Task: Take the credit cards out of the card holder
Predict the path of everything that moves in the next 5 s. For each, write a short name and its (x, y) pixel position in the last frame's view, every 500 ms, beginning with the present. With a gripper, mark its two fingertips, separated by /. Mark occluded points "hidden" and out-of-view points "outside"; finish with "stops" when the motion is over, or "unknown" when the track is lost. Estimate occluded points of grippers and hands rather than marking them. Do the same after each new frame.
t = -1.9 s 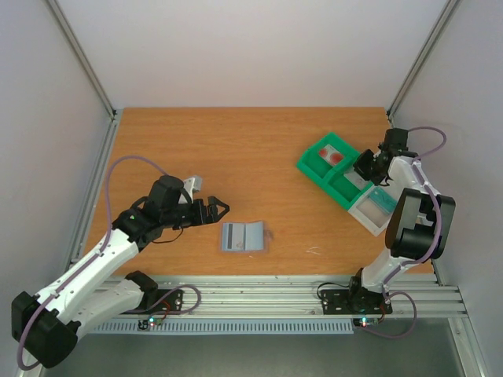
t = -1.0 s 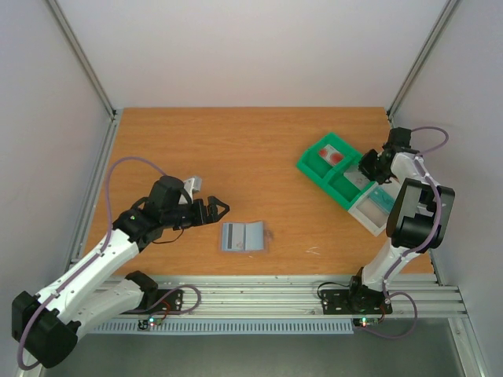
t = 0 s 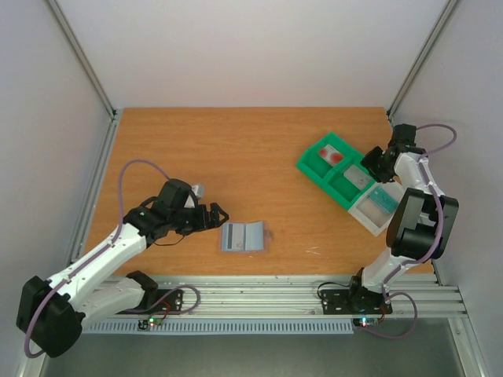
robot's left gripper: (204, 223)/(227, 218) (209, 233)/(226, 229) (219, 236)/(231, 231) (219, 241)/(229, 236) (220, 240)/(229, 235) (219, 239)/(229, 234) (219, 239)/(228, 235) (222, 235)/(231, 231) (224, 234)/(229, 231) stops
robot's right gripper: (361, 166)/(370, 171) (337, 163)/(347, 168) (288, 189)/(297, 190) (253, 222)/(260, 220) (242, 234)/(248, 233) (240, 233)/(244, 232) (240, 233)/(240, 233) (239, 233)/(239, 233) (239, 232)/(239, 232) (240, 233)/(244, 232) (250, 228)/(257, 225)

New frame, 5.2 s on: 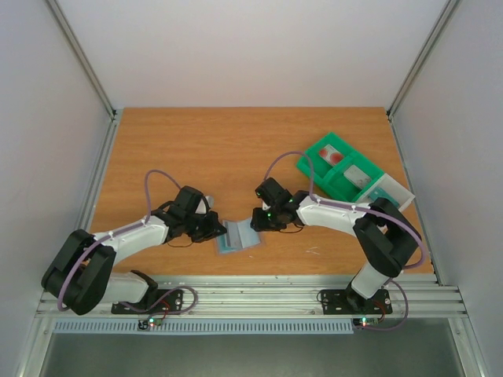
white card with red pattern: (233, 235) (233, 235) (235, 235) (240, 235) (244, 235) (245, 236) (245, 236) (245, 236) (245, 236) (243, 235) (240, 234)
robot's left gripper: (225, 231)/(225, 231) (226, 231)/(228, 230) (230, 229)/(233, 228) (235, 228)/(239, 226) (233, 230)/(238, 226) (228, 230)/(234, 227) (227, 234)/(233, 231) (229, 233)/(234, 230) (231, 231)/(235, 229) (234, 229)/(234, 229) (230, 228)/(230, 228)
robot's right gripper: (252, 228)/(259, 225) (256, 232)/(260, 230) (254, 232)/(257, 231) (254, 232)/(256, 232) (256, 233)/(259, 232) (252, 228)/(254, 228) (249, 235)/(251, 234) stops

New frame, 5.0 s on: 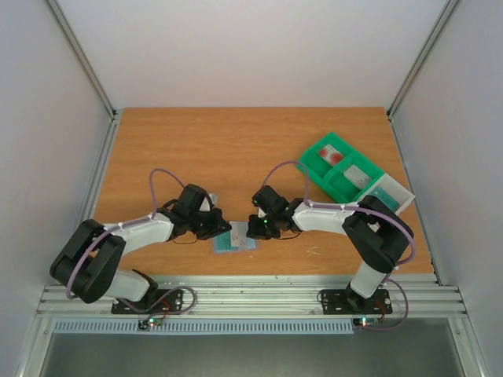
white card with red pattern: (240, 234) (230, 229) (228, 220) (231, 213) (230, 214) (235, 226) (235, 233) (235, 229) (232, 213) (229, 198) (228, 195)
robot's left gripper: (230, 228)/(230, 228) (223, 223)/(223, 223) (220, 214)/(220, 214) (222, 208)/(222, 208) (219, 212)/(223, 208) (227, 212)/(232, 212) (231, 224)/(231, 224) (232, 218)/(232, 218) (224, 196)/(224, 196) (218, 187)/(218, 187) (217, 188)/(217, 188)
robot's right gripper: (248, 236)/(249, 236) (247, 236)/(251, 234) (232, 224)/(242, 222) (227, 217)/(237, 215) (232, 216)/(232, 216) (237, 228)/(237, 228) (238, 235)/(238, 235) (237, 230)/(239, 222) (234, 209)/(239, 205) (234, 202)/(236, 200) (235, 202)/(236, 201)

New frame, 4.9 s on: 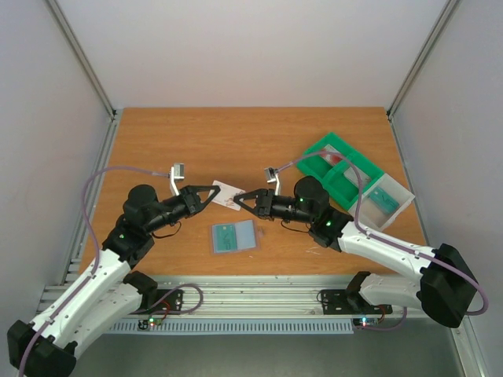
white card with red pattern: (228, 195) (227, 194) (229, 198) (264, 187) (301, 176) (332, 177) (357, 178) stops
robot's left gripper: (217, 188)/(217, 188) (216, 188)/(216, 188) (206, 197)/(218, 191) (192, 195)/(211, 193) (188, 199)/(211, 199) (191, 202)/(214, 203) stops
robot's right gripper: (234, 202)/(236, 201) (236, 200)/(236, 200) (239, 202)/(239, 202) (266, 191)/(266, 191) (307, 179)/(307, 179) (353, 171)/(353, 171) (359, 179)/(359, 179) (360, 172)/(360, 172) (358, 166)/(358, 166) (359, 168)/(361, 169) (361, 168)/(366, 170)

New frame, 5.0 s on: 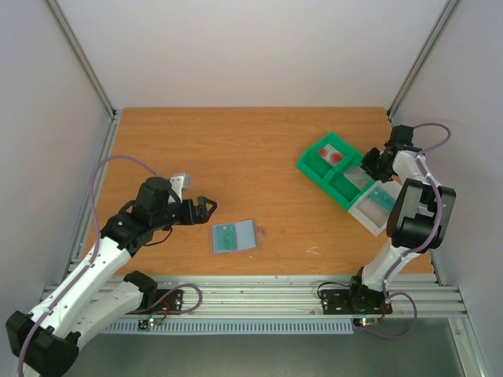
robot's left gripper: (191, 206)/(215, 206) (193, 210)/(218, 208) (198, 220)/(218, 216) (207, 228)/(219, 225) (215, 233)/(218, 232) (216, 233)/(221, 232) (220, 230)/(222, 229) (221, 236)/(221, 236) stops
robot's right gripper: (361, 168)/(366, 170) (365, 168)/(373, 171) (341, 164)/(349, 167) (285, 184)/(293, 184) (244, 219)/(250, 217) (236, 227)/(240, 226) (235, 229)/(238, 228) (237, 233)/(240, 232) (237, 233)/(237, 233) (238, 232)/(238, 232) (240, 230)/(240, 230)

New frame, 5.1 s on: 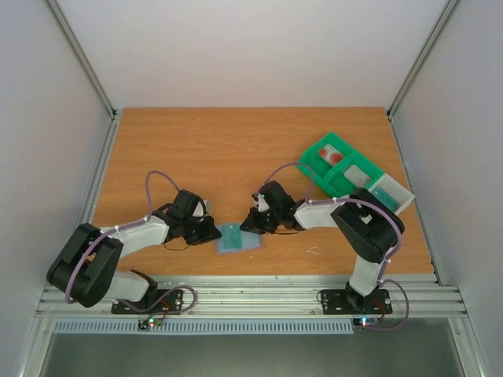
teal VIP card: (232, 236) (231, 236) (233, 236) (243, 231) (247, 229) (245, 233) (247, 232) (251, 226) (254, 214) (256, 194) (256, 187)
robot's left gripper: (219, 236)/(220, 235) (218, 235)/(219, 235) (218, 235)/(219, 235) (216, 236)/(218, 236) (220, 220)/(232, 216) (229, 225)/(237, 222) (232, 226)/(232, 226) (236, 224)/(236, 224) (239, 208)/(239, 208) (241, 187)/(241, 187) (240, 184)/(240, 184)
robot's right gripper: (241, 229)/(241, 229) (237, 230)/(239, 230) (240, 229)/(240, 229) (249, 223)/(249, 223) (250, 221)/(250, 221) (246, 225)/(246, 225) (247, 224)/(247, 224) (247, 219)/(249, 216) (256, 200)/(262, 198) (260, 192)/(267, 193) (262, 192)/(266, 194)

